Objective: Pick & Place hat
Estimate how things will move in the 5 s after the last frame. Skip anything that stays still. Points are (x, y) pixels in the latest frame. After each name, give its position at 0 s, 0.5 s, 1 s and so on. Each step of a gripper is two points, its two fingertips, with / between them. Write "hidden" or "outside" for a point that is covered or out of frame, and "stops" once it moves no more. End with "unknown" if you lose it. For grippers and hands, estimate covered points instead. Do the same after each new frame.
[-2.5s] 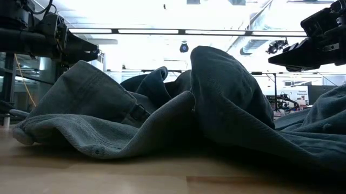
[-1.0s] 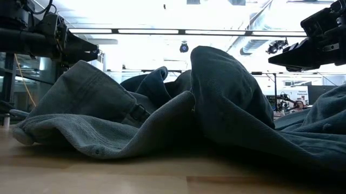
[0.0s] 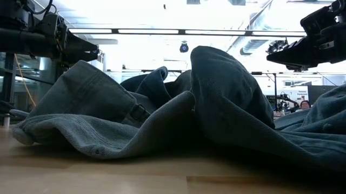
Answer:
robot's right gripper: (268, 58)/(268, 58) (268, 58)/(268, 58) (269, 57)/(264, 60) (264, 57)/(258, 60) (247, 64)/(242, 67) (213, 60)/(211, 70) (194, 73)/(200, 84) (188, 69)/(193, 82) (178, 71)/(183, 86) (176, 80)/(182, 91) (174, 75)/(178, 85)

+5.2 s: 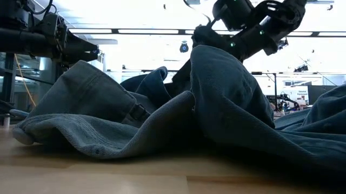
gray baseball cap: (195, 99) (194, 101) (194, 101) (195, 96) (198, 82) (198, 77) (204, 62) (209, 51) (209, 51) (209, 50) (205, 43)
robot's left gripper: (97, 57)/(97, 48) (97, 57)/(97, 48) (97, 57)/(97, 48) (97, 57)/(97, 48) (97, 57)/(97, 48) (97, 57)/(97, 48) (97, 57)/(97, 48) (97, 57)/(97, 48) (98, 56)/(97, 47) (95, 62)/(98, 53) (98, 50)/(93, 39)
robot's right gripper: (173, 82)/(178, 91) (170, 87)/(174, 93) (172, 90)/(172, 91) (182, 81)/(182, 81) (196, 58)/(196, 58) (200, 54)/(200, 55) (212, 28)/(212, 28) (214, 23)/(214, 23) (214, 22)/(214, 23) (214, 22)/(214, 23) (212, 12)/(211, 12)

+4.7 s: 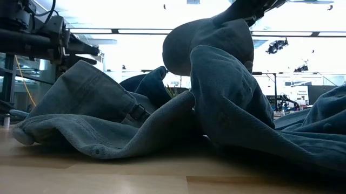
gray baseball cap: (209, 50) (203, 41) (198, 35) (197, 34) (197, 35) (197, 38) (197, 40) (192, 43) (183, 31) (187, 27) (202, 30)
robot's left gripper: (97, 62)/(98, 52) (100, 45)/(94, 34) (120, 37)/(116, 27) (156, 41)/(153, 33) (173, 32)/(170, 24) (170, 32)/(170, 31) (170, 36)/(170, 36) (173, 26)/(173, 26) (168, 5)/(168, 5) (168, 3)/(168, 2) (184, 12)/(184, 12)
robot's right gripper: (214, 22)/(214, 22) (210, 5)/(210, 6) (207, 4)/(207, 4) (206, 4)/(205, 4) (206, 6)/(206, 6) (206, 8)/(205, 9) outside outside outside/(237, 3) outside/(237, 4) (243, 20)/(241, 25)

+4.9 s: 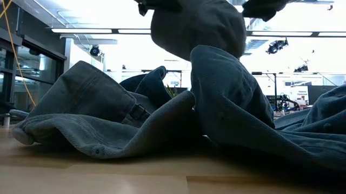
gray baseball cap: (200, 30) (211, 29) (210, 28) (220, 17) (208, 16) (185, 15) (156, 17) (141, 29) (134, 54) (129, 72) (128, 83)
robot's left gripper: (182, 10)/(182, 10) (189, 5)/(189, 5) (189, 1)/(189, 0) outside outside outside (143, 1)/(143, 1) (135, 24)/(135, 24) (125, 48)/(126, 48) (125, 62)/(125, 62) (129, 71)/(129, 71)
robot's right gripper: (243, 8)/(239, 16) (242, 49)/(244, 50) (241, 70)/(244, 70) (243, 71)/(245, 72) (243, 67)/(245, 68) (246, 43)/(249, 46) (250, 35)/(252, 39) stops

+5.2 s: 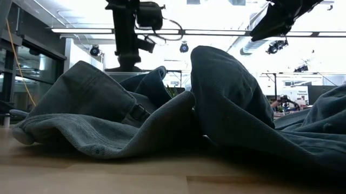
robot's left gripper: (129, 80)/(129, 80) (129, 81)/(130, 83) (129, 71)/(131, 73) (133, 51)/(137, 51) (138, 37)/(142, 31) (133, 13)/(137, 3) (110, 12)/outside (93, 43)/(100, 27) (74, 67)/(78, 51) (64, 88)/(60, 76) (83, 89)/(83, 78)
robot's right gripper: (251, 36)/(252, 40) (251, 36)/(252, 40) (251, 36)/(252, 40) (252, 36)/(253, 41) (254, 39)/(254, 43) (256, 41)/(256, 45) (256, 42)/(256, 45) (260, 45)/(259, 49) (262, 47)/(261, 50) stops

